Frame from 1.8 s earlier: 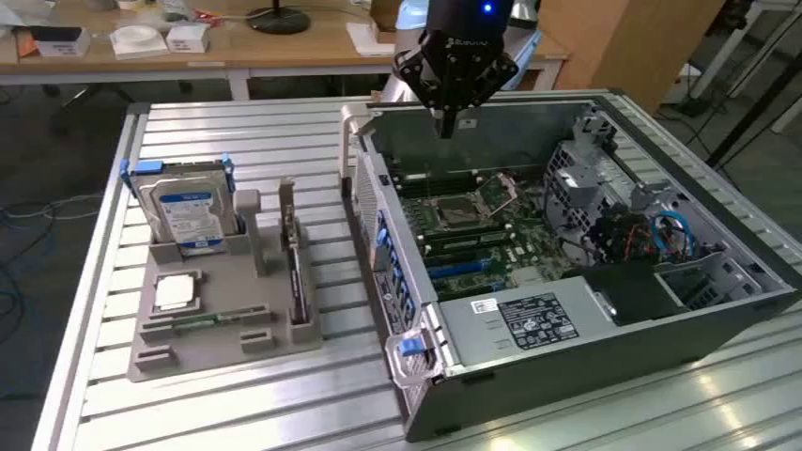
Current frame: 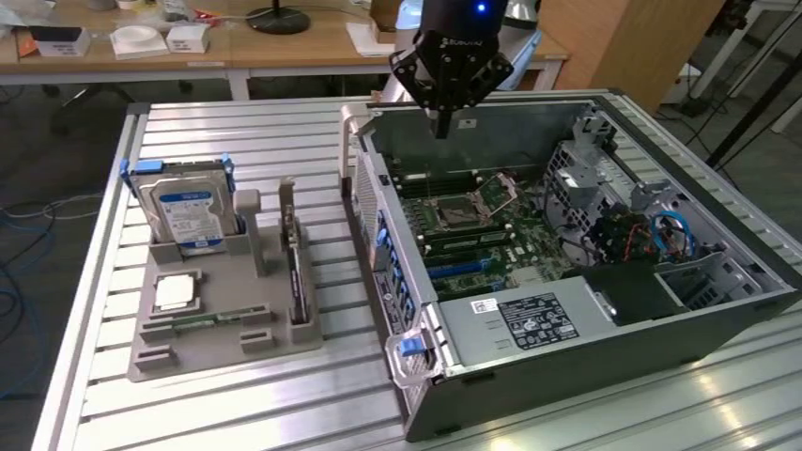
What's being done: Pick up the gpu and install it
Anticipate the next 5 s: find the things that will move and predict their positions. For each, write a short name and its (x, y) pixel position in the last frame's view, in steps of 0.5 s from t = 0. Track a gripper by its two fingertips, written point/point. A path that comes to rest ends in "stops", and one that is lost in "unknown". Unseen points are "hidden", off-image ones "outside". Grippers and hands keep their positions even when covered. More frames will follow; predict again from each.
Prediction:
gripper: (437, 133)/(436, 133) (430, 134)/(429, 134) (419, 135)/(419, 135) (410, 135)/(409, 135) (403, 136)/(402, 136) (395, 137)/(394, 137) (386, 137)/(386, 137) (378, 138)/(378, 138) (370, 139)/(369, 139) (362, 139)/(361, 139) (355, 140)/(354, 140)

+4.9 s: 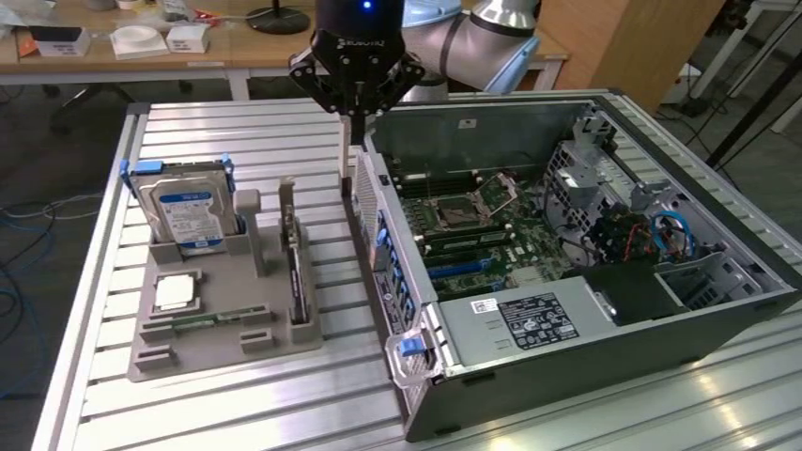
gripper: (356, 140)/(356, 140) (350, 140)/(349, 140) (344, 141)/(343, 141) (335, 141)/(335, 141) (326, 142)/(325, 142) (315, 143)/(314, 143) (303, 144)/(302, 144) (291, 145)/(290, 145) (278, 146)/(277, 146) stops

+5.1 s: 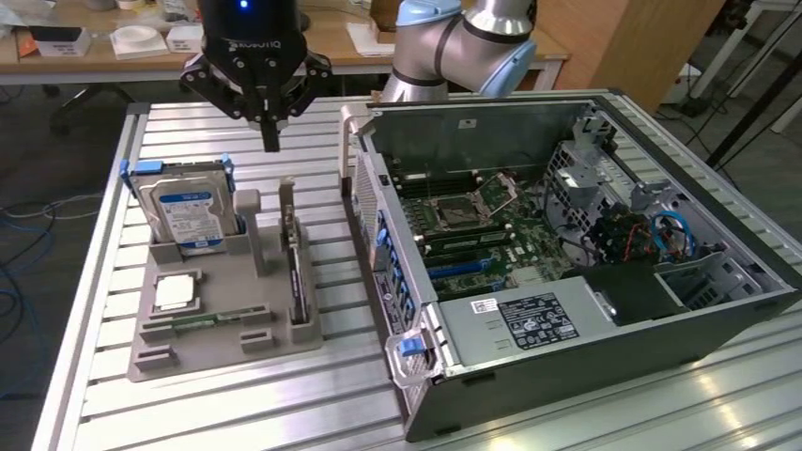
gripper: (272, 147)/(272, 147) (272, 150)/(272, 150) (273, 150)/(272, 150) (273, 154)/(272, 154) (272, 161)/(271, 161) (272, 168)/(271, 168) (272, 170)/(272, 170) (272, 170)/(272, 171) (281, 170)/(262, 171) (287, 170)/(256, 172) (289, 176)/(258, 178)

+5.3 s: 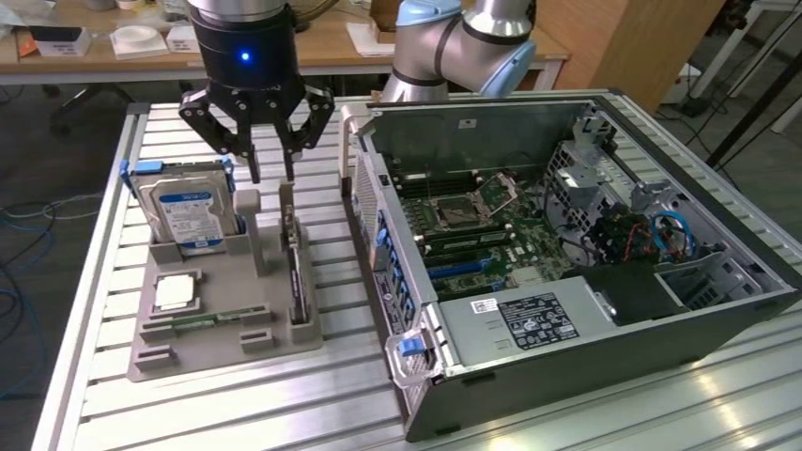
gripper: (289, 176)/(258, 178) (289, 176)/(258, 178) (289, 182)/(259, 184) (290, 191)/(260, 193) (291, 200)/(262, 203) (293, 211)/(263, 213) (294, 221)/(264, 224) (297, 227)/(267, 230) (301, 234)/(273, 237) (303, 246)/(275, 249) (306, 256)/(277, 259)

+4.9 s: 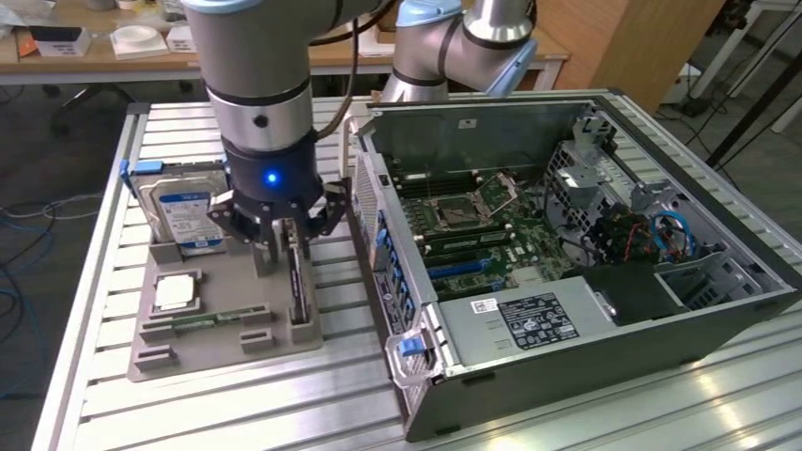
gripper: (305, 255)/(276, 258) (307, 260)/(278, 263) (308, 265)/(281, 268) (309, 269)/(282, 272) (310, 273)/(283, 276) (309, 273)/(283, 275) (309, 268)/(282, 270) stops

